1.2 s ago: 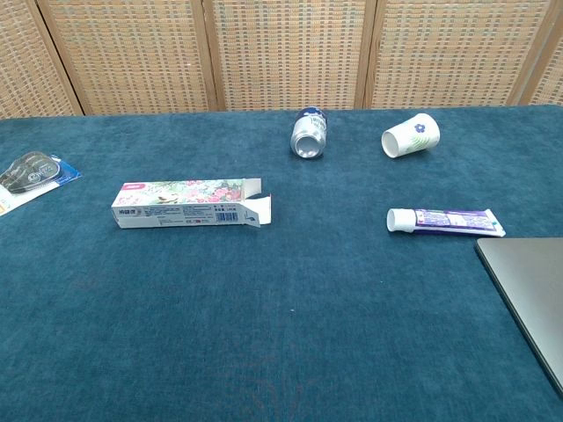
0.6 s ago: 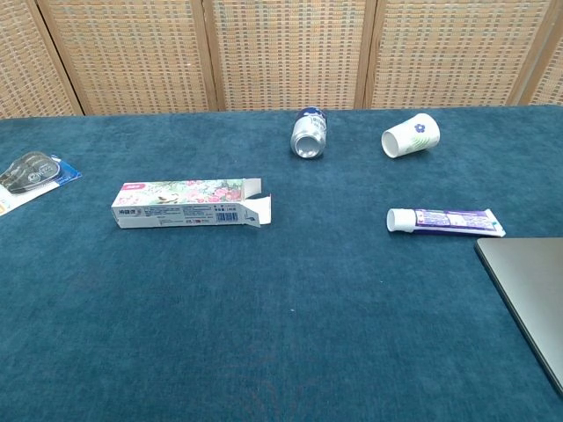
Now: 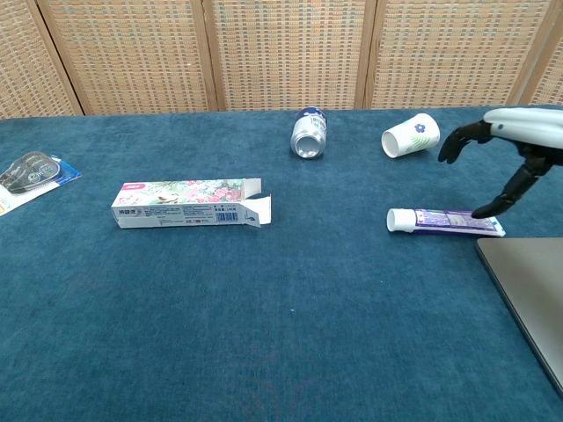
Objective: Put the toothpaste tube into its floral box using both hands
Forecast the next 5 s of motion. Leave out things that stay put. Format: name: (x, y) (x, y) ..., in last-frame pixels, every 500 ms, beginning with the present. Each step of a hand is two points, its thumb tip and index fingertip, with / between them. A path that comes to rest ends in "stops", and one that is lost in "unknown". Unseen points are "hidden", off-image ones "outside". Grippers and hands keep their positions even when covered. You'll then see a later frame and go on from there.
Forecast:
purple and white toothpaste tube: (444, 222) (444, 222) (446, 221) (456, 210) (486, 170) (510, 147) (519, 133) (522, 68) hidden hidden hidden
floral toothpaste box: (189, 203) (189, 203) (189, 203) (189, 203) (189, 203) (189, 203) (187, 206) (218, 167) (274, 102) (308, 74) (321, 75)
left robot hand: outside outside outside outside (60, 171)/(105, 80) (124, 200)/(166, 121) (177, 222)/(204, 169) (213, 184)/(223, 138) (268, 123)/(270, 65) (304, 95)/(303, 31) (316, 96)/(315, 32)
right robot hand: (473, 215)/(449, 162) (448, 228)/(437, 186) (445, 233)/(442, 202) (454, 219)/(460, 200) (483, 179)/(491, 157) (510, 157)/(516, 132) (525, 143)/(530, 119) (540, 79)/(545, 48) outside outside outside

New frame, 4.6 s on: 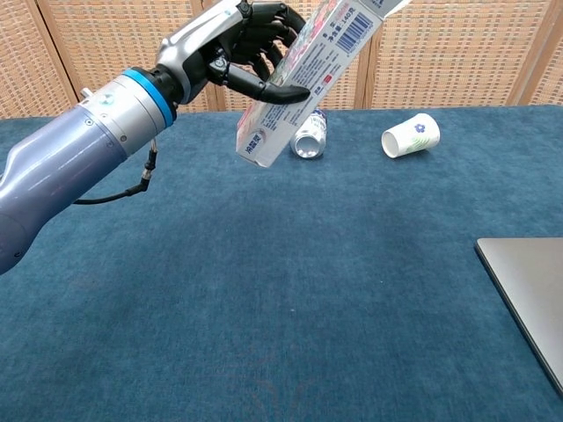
floral toothpaste box: (312, 73) (323, 76) (332, 78) (334, 78) (334, 75) (333, 74) (336, 76) (339, 75) (330, 72) (292, 104) (218, 188)
left robot hand: (308, 93)/(307, 29) (318, 96)/(317, 32) (325, 100)/(325, 36) (328, 100)/(327, 37) (328, 96)/(327, 34) (328, 98)/(327, 34) (330, 101)/(330, 36) (336, 98)/(333, 35) (327, 95)/(324, 32) (281, 129)/(288, 68) (201, 195)/(225, 146)

